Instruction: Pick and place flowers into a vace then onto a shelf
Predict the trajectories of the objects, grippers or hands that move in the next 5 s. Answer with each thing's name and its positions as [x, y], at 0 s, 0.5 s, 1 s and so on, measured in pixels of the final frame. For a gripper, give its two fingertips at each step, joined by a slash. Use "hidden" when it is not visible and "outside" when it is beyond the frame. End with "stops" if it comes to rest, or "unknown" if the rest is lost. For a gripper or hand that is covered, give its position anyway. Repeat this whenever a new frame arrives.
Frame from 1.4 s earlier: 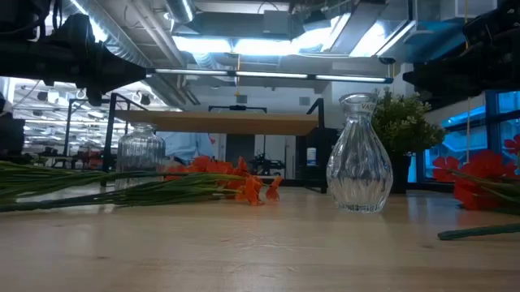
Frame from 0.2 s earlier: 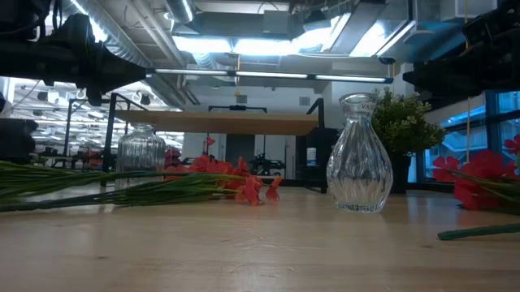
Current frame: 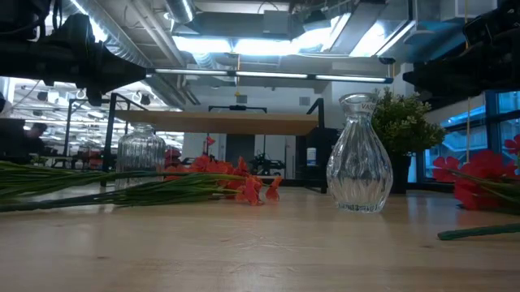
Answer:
red flower bunch: [489, 182] [489, 182] [489, 182] [489, 182] [489, 182] [489, 182] [494, 183] [501, 184] [486, 172] [438, 139] [390, 83]
pale pink flower bunch with thick green stem: [496, 230] [496, 230] [496, 230] [496, 230] [496, 230] [496, 230] [500, 235] [509, 242] [505, 234] [484, 203] [468, 204]
robot's right gripper: [413, 72]/[403, 77] [413, 72]/[403, 77] [411, 63]/[403, 80] [394, 29]/[392, 48] [390, 60]/[405, 71] outside outside outside outside [477, 173]/[477, 173] [378, 73]/[378, 73]

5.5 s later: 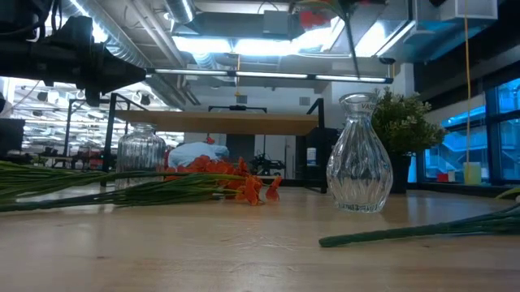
red flower bunch: [336, 15] [327, 23] [323, 39] [326, 44] [329, 49] [344, 48] [339, 50] stops
robot's left gripper: [145, 77]/[145, 74] [145, 77]/[145, 74] [145, 77]/[145, 74] [145, 77]/[145, 74] [145, 77]/[145, 74] [145, 77]/[145, 74] [145, 76]/[145, 73] [143, 47]/[141, 41] outside [193, 49]/[186, 31] [142, 169]/[146, 164]
robot's right gripper: [340, 3]/[340, 3] [326, 21]/[326, 21] [330, 50]/[330, 50] [332, 72]/[335, 73] [341, 74]/[353, 79] [364, 54]/[381, 64] [419, 39]/[435, 50] [466, 13]/[479, 28] [468, 31]/[479, 45] [471, 31]/[477, 43] [478, 35]/[480, 45]

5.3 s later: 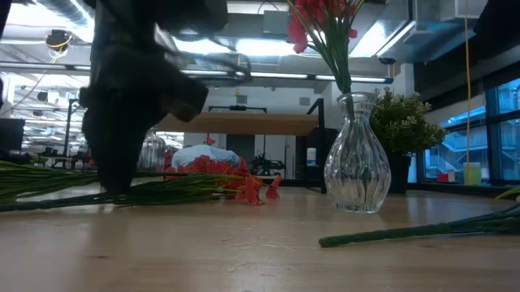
orange flower bunch: [171, 187] [192, 154] [213, 122] [219, 62] [232, 8] hidden hidden hidden hidden hidden hidden
blue flower bunch: [53, 179] [56, 175] [60, 170] [59, 178] [69, 183] stops
robot's left gripper: [111, 200]/[116, 202] [98, 218]/[101, 220] [144, 159]/[144, 159] [162, 56]/[162, 56] outside outside outside outside outside outside outside
robot's right gripper: [478, 35]/[479, 45] [476, 34]/[478, 44] [476, 34]/[478, 44] [476, 34]/[477, 44] outside outside outside outside outside outside outside

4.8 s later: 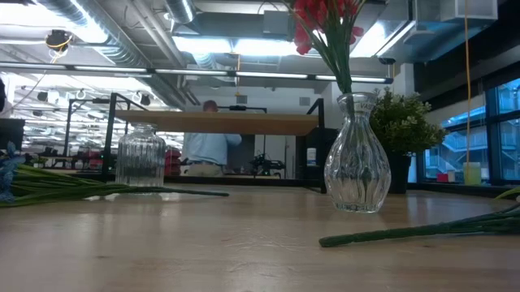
teardrop-shaped glass vase: [357, 156] [357, 156] [357, 156] [361, 155] [365, 155] [371, 155] stops
red flower bunch: [336, 53] [336, 53] [336, 53] [339, 52] [344, 51] [352, 50] [355, 50] stops
orange flower bunch: hidden hidden [370, 20] [362, 30] [359, 40] [361, 47] stops
robot's right gripper: outside outside outside outside [332, 18]/[334, 19] [328, 39]/[338, 43] [327, 35]/[350, 45] [366, 4]/[387, 28] [449, 57]/[458, 68] [412, 101]/[443, 100] [409, 101]/[438, 105]

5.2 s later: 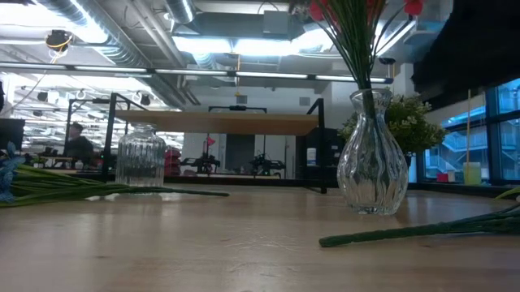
teardrop-shaped glass vase: [372, 155] [372, 155] [370, 155] [367, 155] [357, 129] [318, 30] [290, 46] [281, 80] [279, 92] stops
red flower bunch: [357, 50] [357, 50] [355, 50] [351, 50] [342, 40] [314, 5] [291, 14] [284, 27] [281, 36] [279, 39] [279, 40]
orange flower bunch: [362, 49] [362, 49] [359, 49] [356, 48] [347, 38] [316, 5] [290, 12] [280, 23] [275, 31] [273, 34] [273, 35]
robot's right gripper: [420, 86]/[447, 94] [413, 70]/[422, 93] [384, 103]/[395, 117] [352, 112]/[364, 123] [348, 111]/[355, 118] outside/[314, 3] [281, 31]/[287, 35] [275, 67]/[281, 70] [272, 83]/[277, 86] [270, 85]/[279, 88] [270, 77]/[284, 83]

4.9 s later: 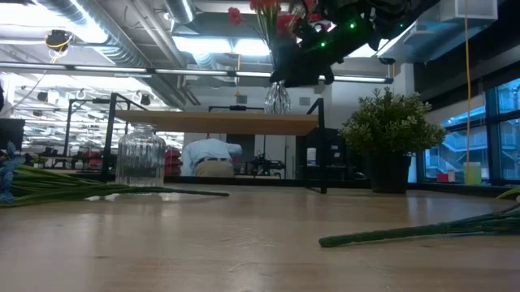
blue flower bunch: [69, 183] [69, 183] [69, 183] [69, 183] [69, 184] [70, 173] [85, 98] [123, 44] [151, 17] [162, 6] [164, 6]
robot's left gripper: outside outside [140, 56]/[134, 46] [91, 132]/[87, 130] [71, 179]/[67, 182] [57, 196]/[54, 197] [96, 117]/[96, 117] [148, 35]/[148, 35] outside outside outside
robot's right gripper: [269, 81]/[281, 86] [282, 74]/[297, 85] [296, 36]/[308, 59] [298, 32]/[309, 56] [304, 31]/[313, 57] [304, 31]/[313, 57] [304, 32]/[313, 57] [304, 32]/[314, 57] outside/[295, 30] outside/[239, 3] outside

